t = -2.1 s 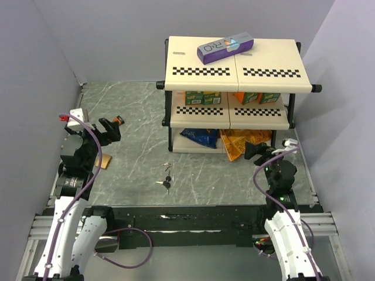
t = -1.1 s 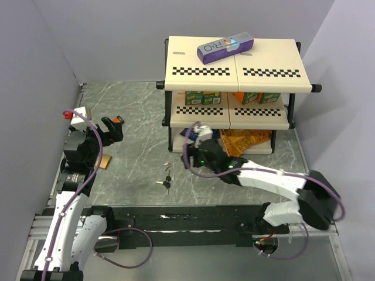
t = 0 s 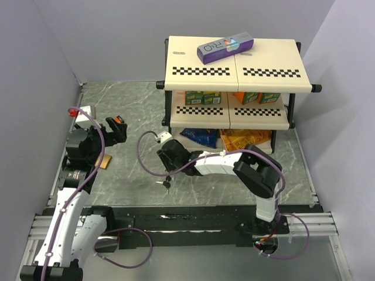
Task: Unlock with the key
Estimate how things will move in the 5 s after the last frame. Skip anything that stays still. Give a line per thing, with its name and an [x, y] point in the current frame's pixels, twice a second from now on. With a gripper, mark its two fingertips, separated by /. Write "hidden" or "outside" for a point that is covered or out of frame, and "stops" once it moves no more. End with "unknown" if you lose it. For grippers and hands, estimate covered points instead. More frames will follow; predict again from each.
small silver keys on a ring: hidden hidden hidden hidden [171, 151] [169, 152] [169, 152] [171, 153] [175, 160] [178, 168] [178, 175]
robot's left gripper: [105, 127]/[125, 124] [106, 127]/[126, 124] [111, 127]/[130, 126] [135, 129]/[149, 137] [155, 139]/[162, 155] [166, 148]/[170, 161] [170, 152]/[172, 157] [173, 157]/[173, 157] [175, 163]/[175, 163] [178, 170]/[178, 170] [179, 175]/[179, 175]
robot's right gripper: [165, 163]/[170, 160] [167, 163]/[170, 161] [168, 163]/[168, 163] [167, 152]/[167, 152] [170, 144]/[170, 144] [168, 147]/[168, 147] [167, 147]/[167, 147] [171, 145]/[171, 145] [179, 153]/[180, 152] [178, 166]/[185, 156] [179, 172]/[182, 166]

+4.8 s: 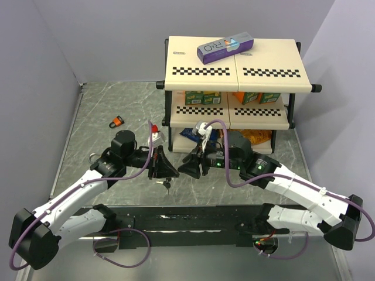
small silver keys on a ring: [179, 173] [178, 176] [179, 176] [179, 175] [179, 173] [181, 164] [181, 158] [181, 156] [181, 156] [182, 159] [183, 171]
robot's left gripper: [179, 175]/[179, 175] [179, 176]/[179, 176] [179, 177]/[179, 177] [179, 178]/[179, 178] [179, 166]/[179, 182] [169, 153]/[174, 165] [175, 154]/[176, 157] [178, 156]/[178, 158] [178, 157]/[178, 157] [177, 159]/[177, 159] [180, 172]/[180, 172]
robot's right gripper: [178, 169]/[182, 161] [178, 173]/[181, 167] [178, 173]/[181, 167] [180, 170]/[180, 170] [181, 170]/[181, 170] [184, 159]/[184, 159] [184, 153]/[184, 153] [185, 153]/[185, 153] [185, 152]/[185, 152] [184, 161]/[191, 155] [187, 173]/[194, 163]

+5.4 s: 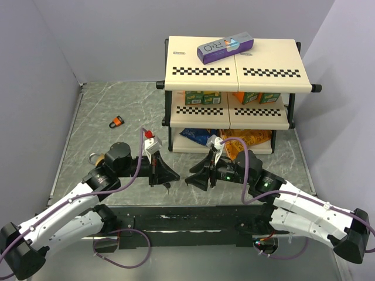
small silver keys on a ring: [183, 180] [183, 179] [182, 179] [183, 178] [181, 165] [180, 156] [181, 154] [181, 153] [181, 155] [181, 162] [183, 170]
robot's left gripper: [179, 177]/[179, 177] [179, 178]/[179, 178] [179, 178]/[179, 178] [179, 175]/[180, 179] [168, 158]/[180, 159] [171, 157]/[180, 150] [175, 156]/[181, 150] [180, 152]/[181, 151] [177, 151]/[177, 151] [180, 155]/[180, 155] [183, 165]/[183, 165]
robot's right gripper: [185, 180]/[189, 170] [184, 180]/[186, 173] [183, 180]/[185, 176] [183, 178]/[183, 178] [184, 167]/[184, 167] [181, 157]/[181, 157] [180, 154]/[180, 154] [179, 155]/[179, 155] [177, 165]/[189, 152] [187, 165]/[196, 152] [184, 175]/[185, 168]

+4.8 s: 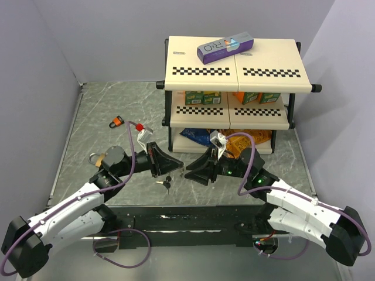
small silver keys on a ring: [182, 170] [183, 169] [184, 167] [189, 159] [196, 157] [190, 157] [181, 156] hidden hidden [172, 170] [174, 173]
robot's left gripper: [183, 164]/[183, 164] [184, 165]/[184, 166] [185, 163]/[186, 163] [167, 156]/[178, 160] [129, 166]/[140, 153] [161, 146]/[173, 139] [169, 159]/[180, 154] [176, 158]/[176, 158] [170, 161]/[170, 161] [173, 161]/[173, 161] [177, 168]/[177, 168]
robot's right gripper: [185, 175]/[186, 167] [182, 172]/[183, 169] [182, 169]/[182, 169] [192, 159]/[192, 159] [199, 158]/[199, 158] [187, 159]/[187, 159] [179, 161]/[179, 161] [176, 163]/[176, 163] [171, 170]/[181, 162] [178, 176]/[182, 168] [174, 178]/[175, 171]

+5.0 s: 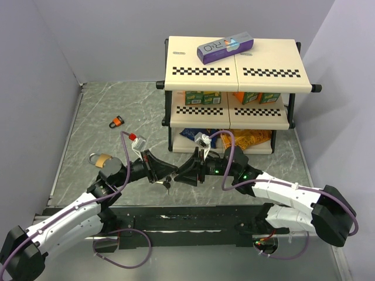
small silver keys on a ring: [175, 173] [174, 175] [173, 177] [174, 178] [175, 178] [174, 177] [174, 176] [176, 175] [177, 180] [172, 205] [171, 204]
robot's left gripper: [177, 168]/[177, 168] [177, 168]/[177, 168] [177, 167]/[177, 167] [177, 168]/[177, 168] [177, 167]/[177, 168] [177, 165]/[177, 165] [177, 165]/[178, 165] [173, 162]/[179, 169] [174, 163]/[180, 170] [175, 168]/[181, 171] [144, 154]/[158, 150]
robot's right gripper: [174, 178]/[175, 171] [171, 177]/[171, 176] [171, 176]/[172, 174] [172, 174]/[172, 171] [172, 174]/[172, 171] [172, 174]/[172, 171] [172, 173]/[172, 172] [176, 169]/[176, 168] [180, 167]/[180, 166] [181, 165]/[181, 165] [175, 192]/[179, 187]

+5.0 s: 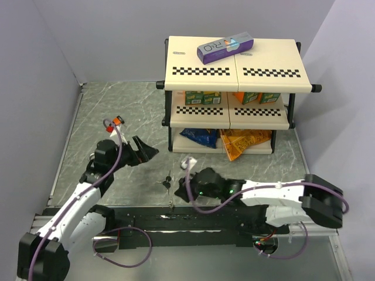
small silver keys on a ring: [171, 204] hidden hidden hidden [179, 189] [181, 173] [183, 172] [185, 172] [186, 176] [183, 192] [180, 200]
robot's left gripper: [144, 154]/[158, 150] [136, 146]/[152, 145] [135, 148]/[151, 147] [135, 146]/[151, 148] [154, 153]/[163, 161] [171, 170]/[178, 181] [183, 171]/[188, 180] [187, 173]/[190, 178] [187, 178]/[187, 178] [183, 196]/[183, 196] [179, 205]/[179, 205]
robot's right gripper: [175, 193]/[179, 188] [164, 202]/[172, 194] [168, 204]/[174, 199] [170, 200]/[170, 200] [179, 183]/[179, 183] [185, 167]/[185, 167] [185, 168]/[185, 168] [186, 166]/[186, 166] [187, 167]/[187, 167] [186, 180]/[191, 173] [178, 194]/[179, 189]

